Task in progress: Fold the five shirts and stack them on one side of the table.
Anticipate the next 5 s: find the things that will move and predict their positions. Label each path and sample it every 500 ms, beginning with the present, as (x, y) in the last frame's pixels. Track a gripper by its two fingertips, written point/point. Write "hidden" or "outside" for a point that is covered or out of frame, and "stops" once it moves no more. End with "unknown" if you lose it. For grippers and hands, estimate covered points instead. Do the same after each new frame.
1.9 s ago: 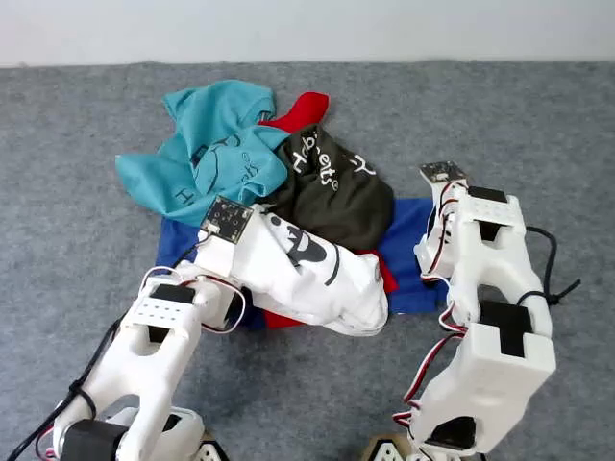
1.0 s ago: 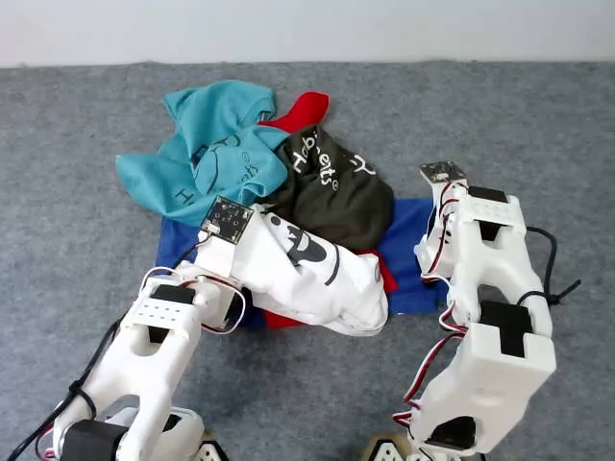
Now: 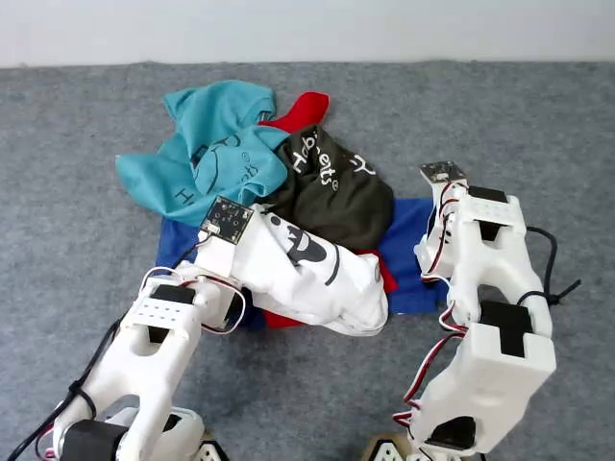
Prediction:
white printed shirt: (309, 272) (308, 270) (302, 260) (296, 252) (291, 251) (290, 256) (289, 261) (285, 262) (289, 268) (293, 278) (266, 265)
left gripper: (252, 267)/(263, 273) (252, 260)/(263, 266) (245, 231)/(257, 237) (225, 207)/(237, 212) (207, 202)/(221, 207) (224, 212)/(241, 221) (241, 222)/(260, 235) (231, 201)/(252, 213) (249, 204)/(268, 216) (255, 235)/(282, 245) (214, 236)/(237, 242)
right gripper: (427, 284)/(438, 284) (427, 284)/(438, 284) (425, 300)/(438, 299) (420, 298)/(434, 296) (416, 286)/(431, 284) (420, 301)/(434, 299) (423, 316)/(438, 313) (423, 329)/(438, 326) (422, 331)/(437, 328) (444, 313)/(458, 314) (448, 315)/(462, 317)

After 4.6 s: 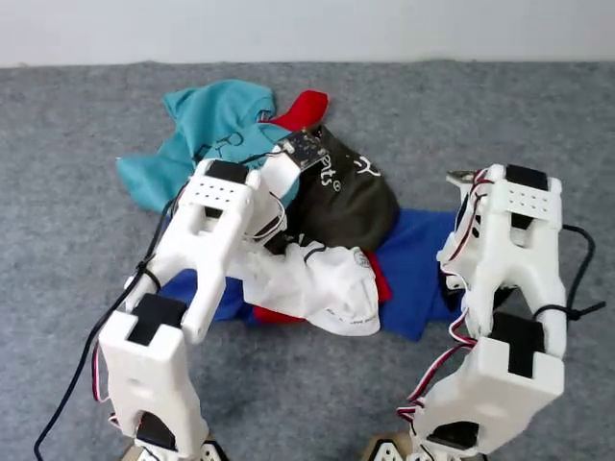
white printed shirt: (293, 279) (259, 262) (225, 244) (203, 235) (198, 238) (200, 246) (194, 246) (146, 242) (60, 253) (77, 239) (112, 213)
teal printed shirt: (210, 153) (210, 150) (209, 147) (207, 145) (204, 145) (204, 145) (202, 143) (195, 136) (188, 132) (190, 129) (190, 127)
dark olive printed shirt: (331, 196) (329, 197) (328, 198) (328, 199) (328, 199) (328, 199) (325, 196) (299, 187) (245, 188) (246, 188) (250, 189)
red shirt: (309, 219) (309, 219) (309, 219) (309, 219) (309, 219) (309, 219) (305, 215) (279, 200) (240, 193) stops
blue shirt: (302, 268) (302, 268) (302, 268) (302, 268) (302, 268) (302, 268) (301, 267) (296, 264) (281, 259) stops
left gripper: (256, 242)/(284, 252) (204, 235)/(225, 240) (152, 227)/(166, 228) (157, 223)/(171, 224) (246, 223)/(270, 232) (291, 249)/(314, 265) (289, 249)/(302, 255) (219, 229)/(231, 231) (92, 209)/(104, 206) (135, 190)/(149, 189) (221, 192)/(241, 198)
right gripper: (450, 309)/(463, 311) (448, 317)/(461, 318) (446, 324)/(459, 325) stops

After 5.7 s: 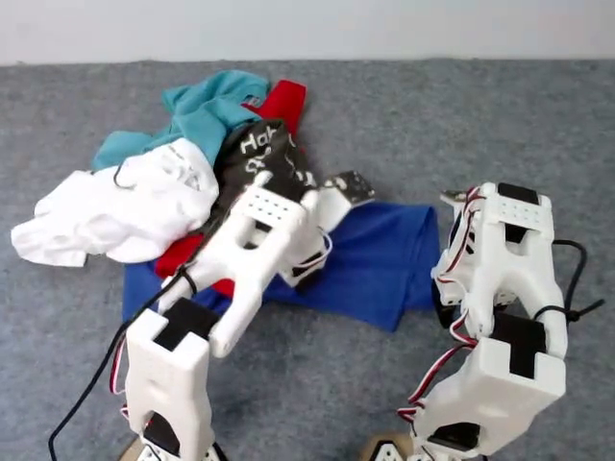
white printed shirt: (123, 208) (118, 206) (103, 199) (62, 180) (60, 174) (65, 173) stops
teal printed shirt: (190, 125) (190, 123) (190, 118) (193, 104) stops
dark olive printed shirt: (252, 191) (246, 184) (229, 177) (178, 171) (175, 177) (179, 181) stops
red shirt: (240, 193) (235, 189) (223, 185) (188, 178) (179, 184) (175, 192) stops
blue shirt: (279, 259) (270, 257) (246, 253) (177, 245) (169, 253) (173, 257) (174, 258) (178, 259) stops
left gripper: (284, 279)/(304, 290) (264, 260)/(280, 268) (228, 244)/(242, 248) (149, 239)/(164, 238) (168, 232)/(185, 233) (229, 251)/(250, 258) (251, 263)/(267, 269) (301, 260)/(309, 266) (305, 246)/(316, 252) (199, 221)/(215, 224) (134, 217)/(151, 217)
right gripper: (445, 328)/(458, 329) (442, 336)/(456, 337) (438, 341)/(453, 342) (435, 335)/(451, 336) (435, 323)/(453, 324) (435, 323)/(453, 324) (434, 325)/(452, 326) (433, 327)/(452, 328) (425, 328)/(445, 327) (373, 321)/(398, 313) (294, 303)/(321, 288)

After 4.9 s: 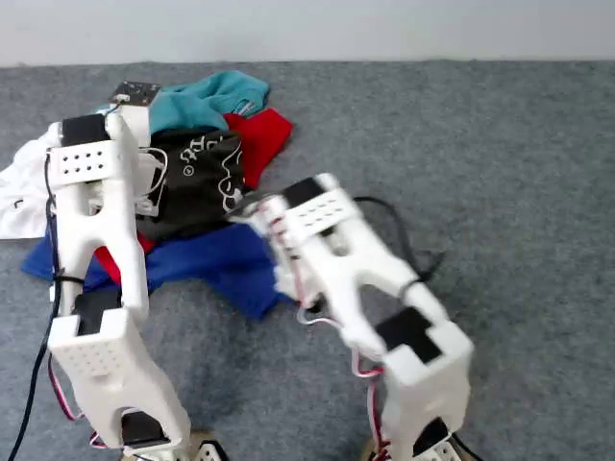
white printed shirt: (65, 173) (65, 173) (65, 173) (65, 174) (71, 187) (80, 194) stops
teal printed shirt: (190, 106) (190, 106) (190, 106) (190, 106) (184, 115) (183, 121) stops
dark olive printed shirt: (182, 182) (182, 182) (182, 182) (184, 183) (232, 191) (257, 198) (262, 199) stops
red shirt: (176, 193) (176, 193) (176, 193) (177, 193) (223, 203) (244, 211) stops
blue shirt: (180, 258) (180, 258) (180, 258) (184, 254) (255, 269) (294, 278) (302, 280) stops
left gripper: (133, 216)/(150, 216) (137, 222)/(155, 222) (147, 226)/(164, 227) (147, 231)/(164, 232) (147, 233)/(164, 234) (185, 241)/(203, 244) (218, 257)/(236, 263) (225, 270)/(242, 276) (211, 262)/(227, 267) (197, 258)/(213, 263) (203, 268)/(226, 275)
right gripper: (298, 303)/(324, 288) (281, 303)/(310, 285) (300, 294)/(309, 288) (334, 275)/(344, 271) (426, 284)/(435, 283) (464, 291)/(474, 295) (469, 310)/(479, 313) (467, 319)/(478, 323) stops

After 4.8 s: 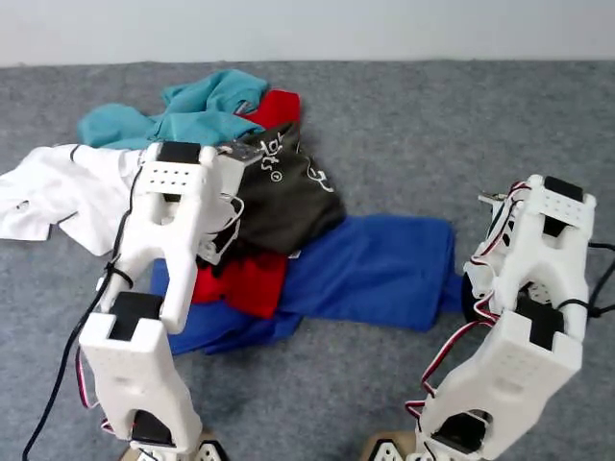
white printed shirt: (82, 195) (82, 195) (82, 195) (82, 195) (82, 195) (82, 195) (82, 195) (80, 195) (74, 195) (65, 194) (63, 194)
dark olive printed shirt: (262, 199) (262, 199) (262, 199) (262, 199) (262, 199) (262, 199) (263, 195) (260, 186) (225, 184) (197, 187) (194, 191)
red shirt: (248, 213) (248, 213) (248, 213) (248, 213) (248, 213) (248, 212) (247, 202) (241, 182) (217, 170) (196, 173) (191, 179)
blue shirt: (302, 280) (302, 280) (302, 280) (302, 280) (302, 280) (302, 280) (301, 280) (295, 277) (291, 275) stops
left gripper: (199, 271)/(217, 277) (209, 264)/(239, 272) (216, 255)/(252, 266) (221, 257)/(255, 269) (220, 276)/(252, 290) (223, 280)/(247, 290) (220, 259)/(229, 264) (197, 216)/(206, 218) (127, 199)/(137, 196) (80, 189)/(89, 184) (103, 183)/(128, 177)
right gripper: (467, 319)/(478, 323) (467, 319)/(478, 323) (463, 328)/(474, 332) (456, 347)/(468, 351) (455, 352)/(467, 356) stops

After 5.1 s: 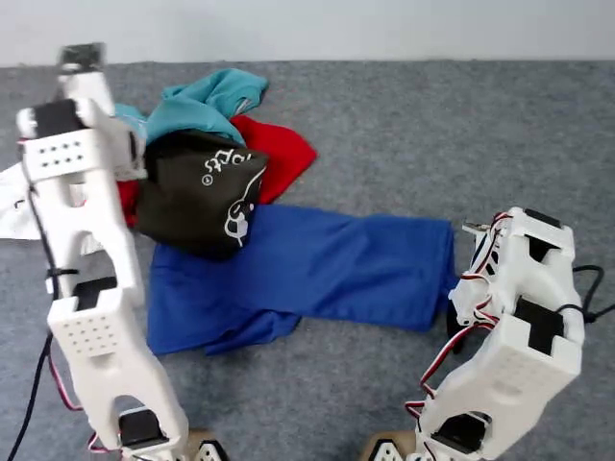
white printed shirt: (63, 194) (62, 193) (61, 192) (52, 187) (36, 179) stops
dark olive printed shirt: (195, 192) (193, 193) (187, 196) (163, 197) (128, 196) (114, 197) stops
red shirt: (191, 180) (184, 186) (181, 189) (164, 192) (135, 196) (130, 197) stops
left gripper: (111, 182)/(140, 176) (197, 191)/(234, 195) (217, 206)/(252, 211) (179, 206)/(212, 206) (132, 193)/(166, 186) (182, 182)/(220, 182) (197, 205)/(234, 210) (198, 217)/(234, 223) (198, 230)/(234, 236) stops
right gripper: (455, 352)/(467, 356) (455, 352)/(467, 356) (455, 352)/(467, 356) (436, 342)/(452, 343) (406, 323)/(427, 320) (398, 328)/(416, 324) (415, 321)/(427, 320) (435, 330)/(446, 331) (461, 309)/(472, 313) (450, 276)/(464, 279) (428, 242)/(446, 243)

